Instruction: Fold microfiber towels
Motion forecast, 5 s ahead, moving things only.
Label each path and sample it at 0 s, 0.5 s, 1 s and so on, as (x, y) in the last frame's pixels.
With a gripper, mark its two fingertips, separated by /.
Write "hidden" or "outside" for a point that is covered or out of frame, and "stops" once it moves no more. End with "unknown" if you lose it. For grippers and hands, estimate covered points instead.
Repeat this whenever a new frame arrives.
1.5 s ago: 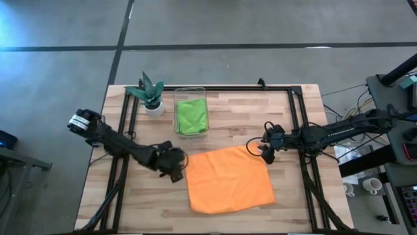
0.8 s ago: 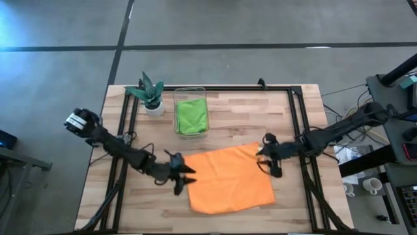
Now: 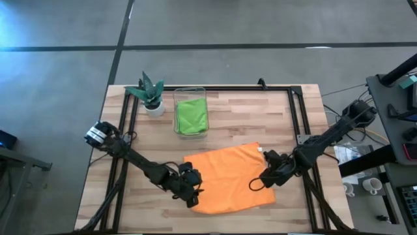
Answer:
orange microfiber towel: (229, 178) (237, 175) (246, 172) (248, 170) (237, 171) (235, 173) (235, 173) (231, 174) stops
robot's left gripper: (202, 182)/(204, 190) (201, 180)/(203, 188) (216, 174)/(217, 182) (208, 169)/(210, 177) (205, 169)/(208, 177) (205, 170)/(207, 178) (205, 170)/(207, 179) (205, 171)/(207, 179) (205, 170)/(208, 178) (218, 176)/(220, 184) (208, 160)/(211, 167)
robot's right gripper: (262, 176)/(266, 172) (262, 173)/(266, 171) (283, 159)/(283, 159) (272, 163)/(272, 163) (231, 173)/(231, 173) (225, 175)/(225, 175) (220, 178)/(220, 177) (216, 184)/(217, 176) (218, 188)/(220, 176) (242, 180)/(242, 168) (241, 182)/(239, 170)

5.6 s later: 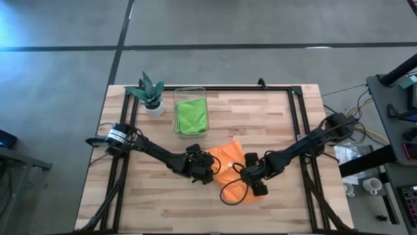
robot's left gripper: (205, 158)/(208, 165) (206, 157)/(209, 164) (206, 157)/(209, 164) (208, 158)/(211, 165) (229, 171)/(231, 179) (239, 177)/(241, 185) (234, 200)/(233, 208) (235, 177)/(235, 182) (227, 195)/(227, 195) (223, 185)/(223, 185) (220, 163)/(220, 163)
robot's right gripper: (249, 184)/(246, 172) (241, 174)/(238, 162) (252, 170)/(248, 160) (246, 176)/(243, 166) (252, 182)/(251, 175) (248, 168)/(248, 168) (247, 171)/(247, 171) (247, 170)/(247, 170) (245, 166)/(245, 166) stops

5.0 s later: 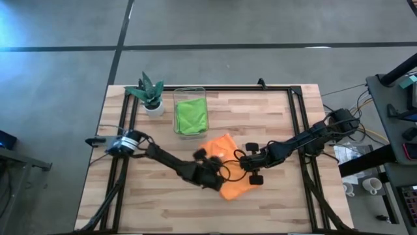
orange microfiber towel: (229, 167) (230, 166) (230, 166) (235, 175) (236, 181) (236, 181) (236, 181) (235, 185) (235, 189) (230, 188) (225, 185)
robot's left gripper: (220, 163)/(220, 163) (201, 160)/(201, 160) (208, 145)/(208, 145) (203, 141)/(203, 141) (224, 183)/(224, 183) (231, 207)/(231, 215) (228, 203)/(225, 210) (235, 211)/(233, 214) (234, 213)/(234, 213) (233, 210)/(233, 210) (218, 197)/(218, 197)
robot's right gripper: (246, 166)/(246, 166) (246, 167)/(246, 167) (242, 174)/(242, 173) (243, 199)/(243, 199) (255, 207)/(253, 202) (264, 216)/(260, 207) (264, 214)/(261, 204) (259, 207)/(256, 199) (260, 207)/(260, 207) (251, 193)/(251, 193) (237, 176)/(237, 176)

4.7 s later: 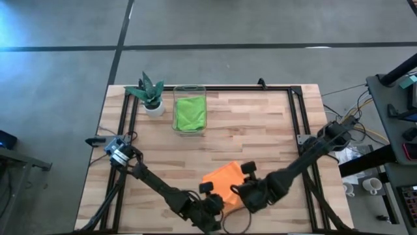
robot's left gripper: (226, 206)/(226, 206) (215, 192)/(215, 192) (212, 187)/(212, 187) (211, 183)/(212, 187) (207, 177)/(209, 182) (207, 174)/(209, 178) (206, 174)/(208, 178) (205, 175)/(207, 179) (208, 175)/(211, 180) (212, 166)/(218, 173) (216, 165)/(221, 173)
robot's right gripper: (244, 184)/(244, 184) (235, 172)/(235, 172) (231, 169)/(231, 169) (230, 170)/(229, 165) (241, 191)/(239, 185) (243, 185)/(242, 180) (244, 188)/(242, 182) (241, 184)/(241, 184) stops

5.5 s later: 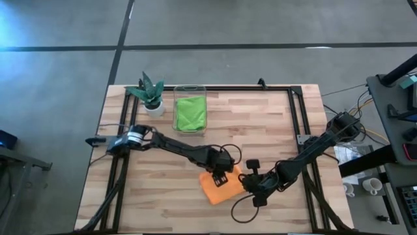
orange microfiber towel: (223, 182) (225, 179) (230, 156) (219, 118) (203, 112) (195, 111) (192, 112) stops
robot's left gripper: (214, 170)/(217, 178) (218, 175)/(218, 176) (233, 149)/(233, 149) (211, 107)/(211, 107) (190, 100)/(190, 100) (180, 108)/(180, 108) (182, 111)/(184, 112) (183, 105)/(189, 108) (181, 111)/(182, 112) (183, 105)/(184, 106) (196, 136)/(196, 138)
robot's right gripper: (243, 184)/(243, 184) (243, 184)/(243, 184) (261, 168)/(261, 168) (263, 159)/(263, 159) (265, 151)/(265, 151) (265, 151)/(265, 151) (265, 151)/(265, 151) (263, 149)/(263, 148) (263, 148)/(263, 146) (256, 144)/(256, 142) (227, 134)/(227, 132)

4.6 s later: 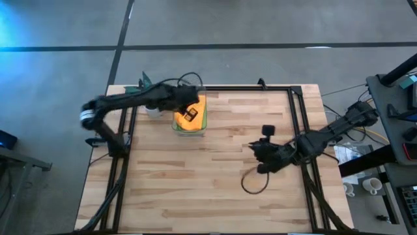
robot's left gripper: (182, 103)/(183, 104) (190, 137)/(190, 139) (162, 130)/(162, 130) (166, 140)/(166, 140) stops
robot's right gripper: (251, 145)/(251, 143) (226, 127)/(227, 125) (254, 122)/(254, 120) (265, 134)/(265, 133) (264, 143)/(264, 141) (261, 145)/(261, 143) stops

